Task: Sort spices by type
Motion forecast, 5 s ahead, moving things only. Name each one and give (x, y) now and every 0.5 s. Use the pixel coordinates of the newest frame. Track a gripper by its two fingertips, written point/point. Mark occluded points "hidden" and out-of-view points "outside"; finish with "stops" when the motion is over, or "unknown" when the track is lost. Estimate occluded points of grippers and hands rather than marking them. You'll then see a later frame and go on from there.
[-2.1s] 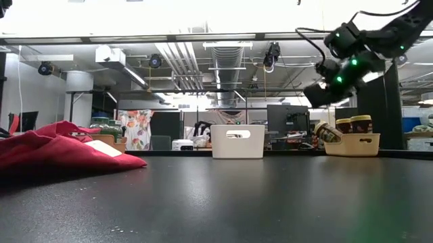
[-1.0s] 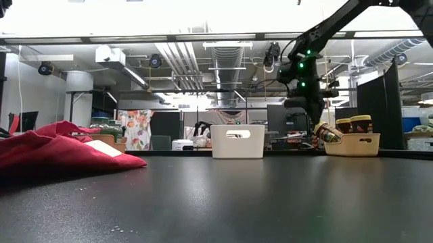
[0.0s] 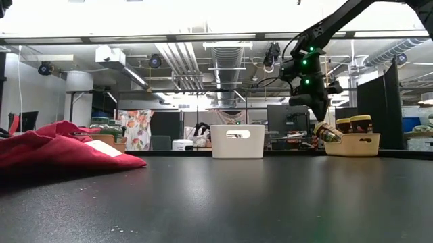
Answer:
yellow-lidded spice jar with lettered label: (330, 135) (330, 135) (330, 135) (332, 135) (333, 134) (334, 133) (335, 133) (332, 134) (332, 134) (334, 134) (340, 133)
yellow-lidded dark red spice jar: (363, 134) (364, 134) (364, 134) (366, 134) (369, 134) (371, 134) (365, 134) (365, 134) (365, 134) (371, 134) (377, 133)
right gripper: (319, 122)/(321, 122) (316, 120)/(318, 120) (311, 130)/(313, 130) (315, 127)/(317, 127) (318, 124)/(320, 124) (323, 120)/(325, 120) (332, 114)/(334, 114) (327, 113)/(329, 113) (316, 127)/(318, 127) (322, 124)/(324, 124) (330, 120)/(332, 120)

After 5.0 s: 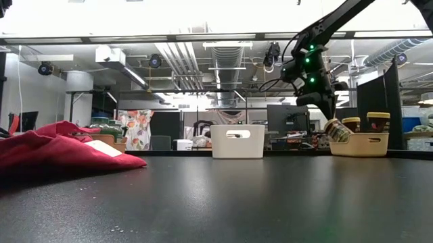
left gripper: outside outside outside outside outside outside outside outside (262, 35)/(260, 36) (269, 46)/(268, 48) (282, 65)/(280, 66)
right gripper: (330, 120)/(332, 120) (328, 122)/(330, 122) (325, 123)/(327, 123) (325, 124)/(327, 124) (336, 119)/(338, 119) (340, 107)/(342, 107) (349, 93)/(352, 93) (364, 98)/(366, 98) (361, 110)/(364, 110) (365, 112)/(368, 112) (372, 108)/(375, 108)

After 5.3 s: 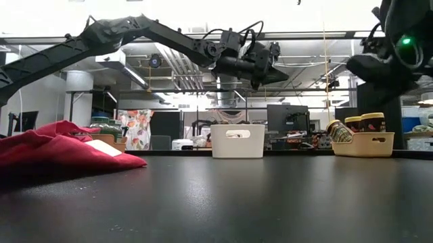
yellow-lidded spice jar with lettered label: (341, 134) (341, 134) (341, 134) (341, 134) (341, 134) (341, 134) (341, 134) (340, 132) (338, 127) (336, 123) (338, 124)
left gripper: (289, 76)/(288, 78) (272, 37)/(271, 38) (259, 5)/(258, 7) outside outside outside outside outside outside outside outside
right gripper: (376, 105)/(379, 105) (355, 94)/(357, 94) (335, 90)/(338, 90) (326, 110)/(336, 109) (320, 124)/(339, 122) (323, 127)/(340, 124) (325, 131)/(341, 126) (325, 128)/(340, 123) (324, 121)/(338, 116) (323, 114)/(336, 108) (325, 114)/(338, 108)

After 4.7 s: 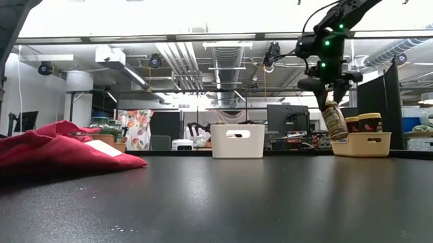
yellow-lidded spice jar with lettered label: (335, 122) (340, 126) (338, 131) (340, 132) (340, 132) (340, 132) (340, 132) (341, 133) (343, 134) stops
right gripper: (322, 111)/(336, 105) (326, 116)/(340, 110) (324, 122)/(337, 115) (326, 124)/(341, 116) (327, 120)/(343, 114) (327, 115)/(334, 112) (329, 112)/(332, 112) (335, 114)/(337, 114) (339, 115)/(341, 115) (337, 110)/(339, 110) (326, 98)/(328, 98)

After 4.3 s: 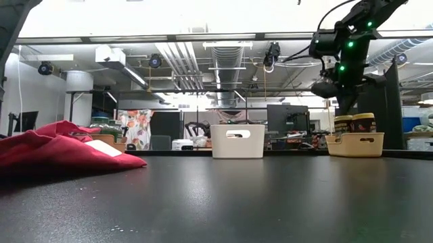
left gripper: outside outside outside outside outside (131, 7)/(133, 9) (116, 27)/(117, 30) (101, 26)/(103, 29) (100, 30)/(102, 32) (101, 35)/(103, 38) (102, 42)/(104, 44)
right gripper: (341, 115)/(344, 115) (330, 103)/(333, 103) (320, 91)/(322, 91) (306, 69)/(308, 71) (294, 18)/(295, 20) (328, 5)/(329, 8) (370, 3)/(373, 2) outside outside outside outside

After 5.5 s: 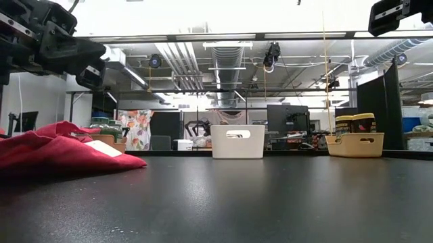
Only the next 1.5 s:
left gripper: (104, 48)/(106, 51) (105, 55)/(107, 58) (105, 63)/(107, 65) (106, 70)/(108, 72)

